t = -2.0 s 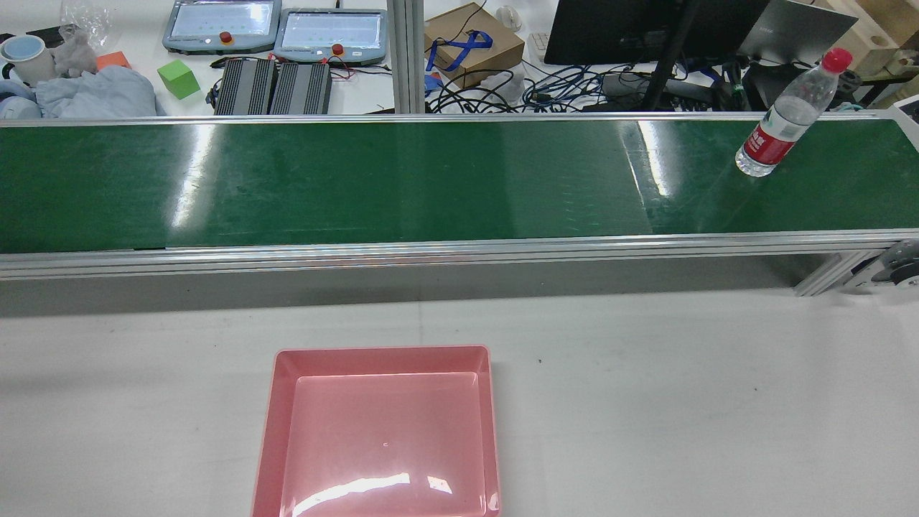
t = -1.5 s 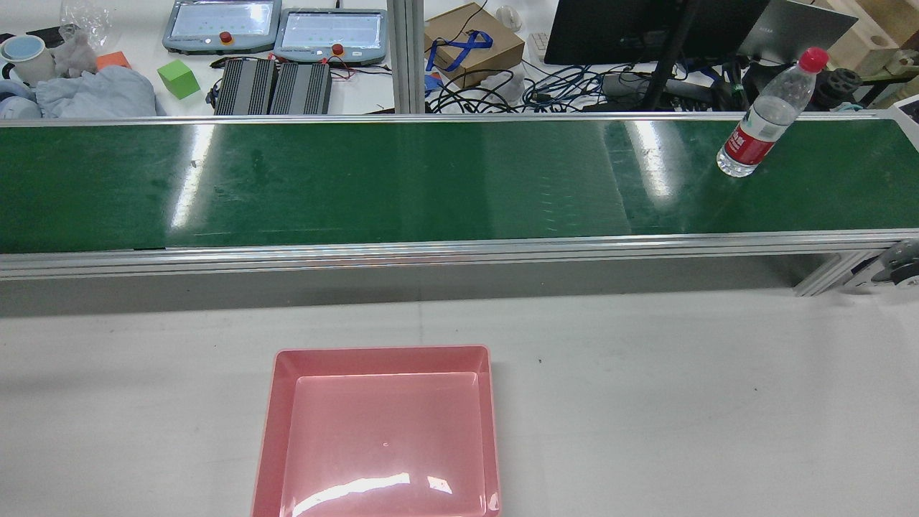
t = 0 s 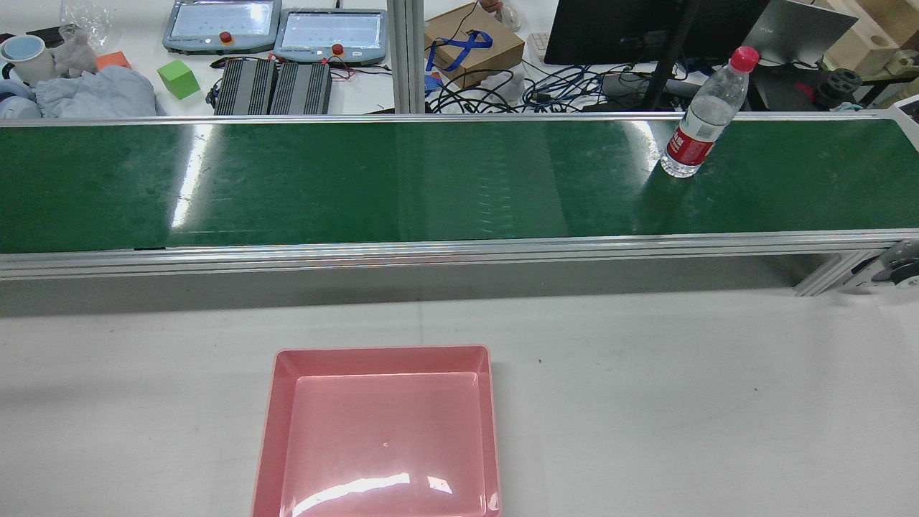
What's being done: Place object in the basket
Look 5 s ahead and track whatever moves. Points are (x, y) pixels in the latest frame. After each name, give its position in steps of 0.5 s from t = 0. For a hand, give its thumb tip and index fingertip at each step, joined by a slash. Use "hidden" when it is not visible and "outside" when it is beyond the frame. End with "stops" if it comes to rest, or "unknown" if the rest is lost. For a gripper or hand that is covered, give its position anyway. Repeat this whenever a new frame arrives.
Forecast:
clear water bottle with red cap and label: (707, 115) (687, 115) (667, 115) (647, 115) (626, 115) (604, 115) (583, 115) (561, 115) (540, 115) (517, 115) (497, 115)
robot's left hand: outside outside outside outside outside outside outside outside (14, 72) (20, 73) (15, 82)

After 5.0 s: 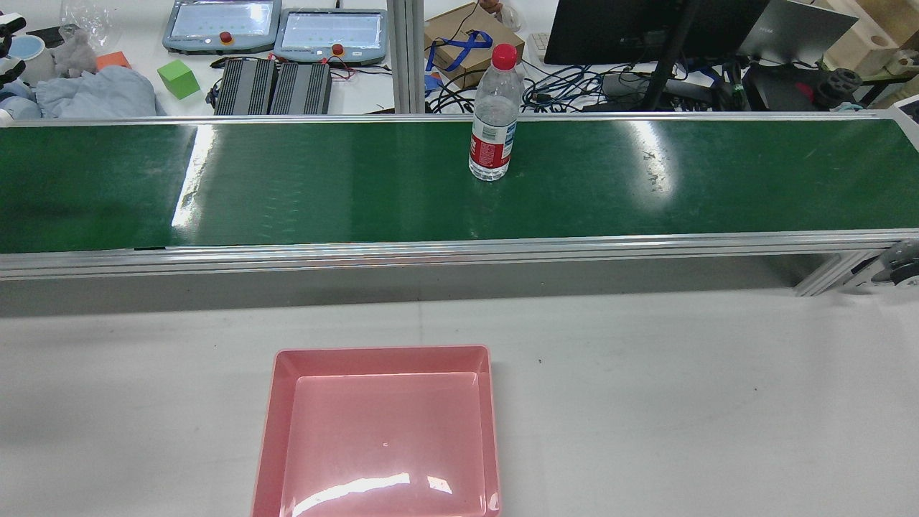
clear water bottle with red cap and label: (495, 115) (474, 115) (452, 115) (429, 115) (406, 115) (384, 116) (361, 116) (338, 116) (315, 116) (291, 116) (269, 118)
black and white robot hand: (9, 119)/(23, 22) (24, 108)/(39, 14) (69, 120)/(83, 29) (105, 126)/(114, 35) (138, 128)/(142, 38) (163, 129)/(164, 40) (206, 146)/(209, 54) (243, 151)/(247, 57) (272, 141)/(275, 50) (289, 134)/(288, 52) (296, 118)/(299, 65)

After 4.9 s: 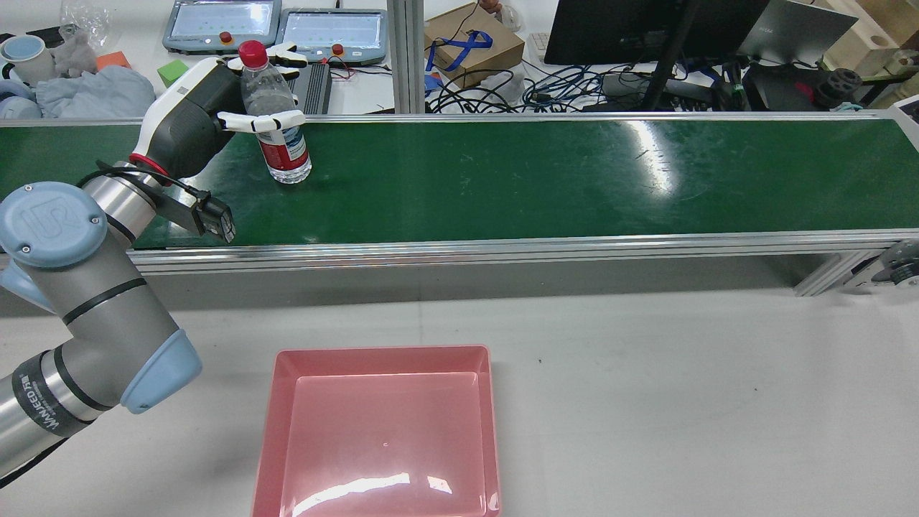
clear water bottle with red cap and label: (274, 116) (244, 126) (211, 109) (197, 140) (202, 222) (248, 322) (259, 348) (295, 408) (382, 446) (394, 457) (400, 466)
black and white robot hand: (302, 116)/(304, 60) (273, 125)/(274, 86) (228, 110)/(245, 80) (205, 145)/(235, 113) (207, 233)/(247, 190) (251, 337)/(290, 281) (266, 357)/(302, 304) (277, 358)/(355, 234) (295, 339)/(354, 220) (293, 327)/(346, 223) (289, 316)/(338, 226)

